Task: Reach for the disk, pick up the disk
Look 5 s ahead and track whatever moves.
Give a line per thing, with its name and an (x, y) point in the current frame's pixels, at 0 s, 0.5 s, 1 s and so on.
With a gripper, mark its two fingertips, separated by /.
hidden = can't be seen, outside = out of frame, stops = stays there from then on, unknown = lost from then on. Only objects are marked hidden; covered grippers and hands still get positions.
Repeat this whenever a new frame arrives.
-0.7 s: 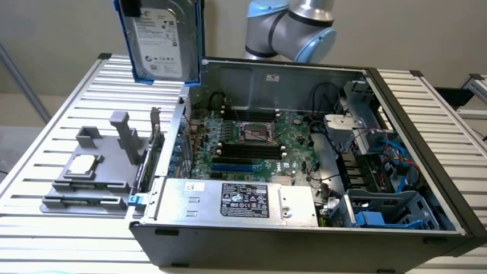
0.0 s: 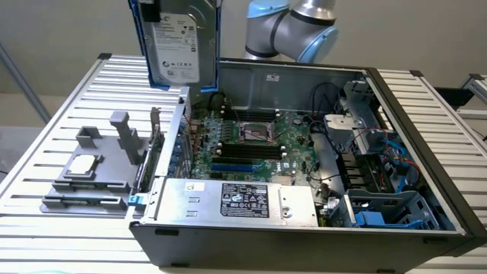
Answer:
hard drive in blue caddy: (178, 37) (192, 41) (206, 46) (220, 50) (235, 55) (252, 61) (270, 66) (288, 72) (306, 76) (325, 81) (344, 87)
black robot gripper: (151, 22)/(153, 16) (165, 27)/(166, 20) (178, 32)/(179, 25) (193, 36)/(194, 29) (209, 41)/(209, 34) (227, 46)/(226, 39) (245, 52)/(244, 45) (263, 57)/(262, 50) (283, 63)/(281, 56) (304, 68)/(302, 62) (325, 74)/(322, 67)

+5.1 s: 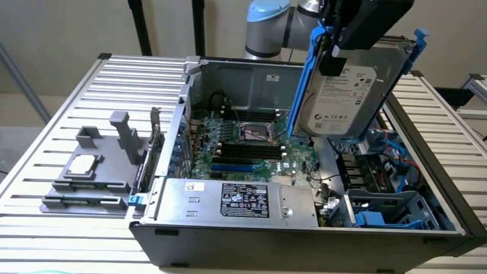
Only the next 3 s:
hard drive in blue caddy: (348, 88) (369, 93) (389, 99) (404, 104) (419, 109) (434, 114) (446, 119)
black robot gripper: (330, 75)/(326, 68) (352, 81)/(348, 74) (373, 87)/(369, 79) (391, 92)/(387, 85) (409, 97)/(404, 90) (426, 102)/(421, 95) (441, 107)/(435, 99)

